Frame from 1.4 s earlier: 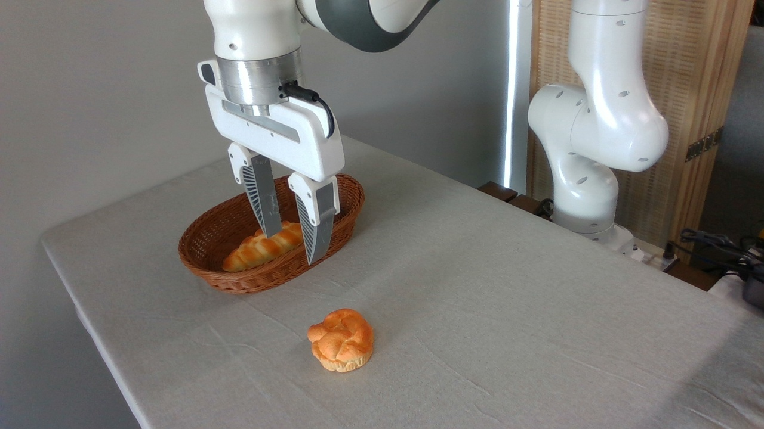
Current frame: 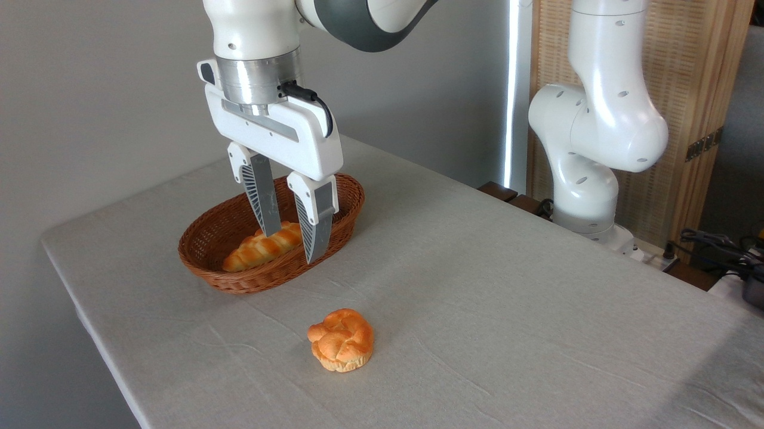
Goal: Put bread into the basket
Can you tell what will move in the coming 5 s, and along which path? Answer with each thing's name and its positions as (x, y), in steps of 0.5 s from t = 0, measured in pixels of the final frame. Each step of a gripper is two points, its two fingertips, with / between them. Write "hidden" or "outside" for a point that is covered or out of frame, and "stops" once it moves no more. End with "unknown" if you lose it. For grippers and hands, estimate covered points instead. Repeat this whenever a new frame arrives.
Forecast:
round orange bread roll: (341, 340) (341, 340) (341, 340) (341, 340) (341, 340) (341, 340) (341, 340) (341, 339) (327, 320) (281, 247) (273, 218)
robot gripper: (272, 236)/(313, 263) (272, 235)/(314, 261) (287, 260)/(332, 286) (307, 295)/(353, 325) (322, 314)/(365, 345) (327, 319)/(368, 349) (332, 320)/(362, 345) (333, 320)/(360, 342) (321, 300)/(345, 323) (278, 228)/(297, 249) (272, 200)/(284, 219)

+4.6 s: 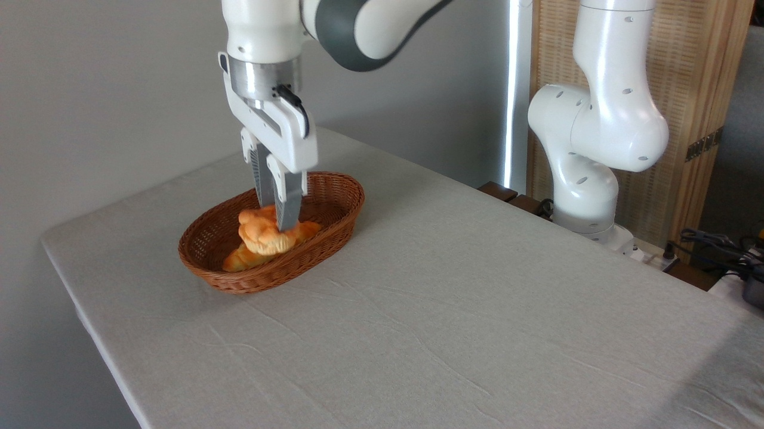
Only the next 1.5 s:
round orange bread roll: (270, 230) (273, 214) stops
robot gripper: (269, 211)/(285, 231) (273, 198)/(284, 216) (263, 191)/(278, 213) (253, 185)/(272, 211)

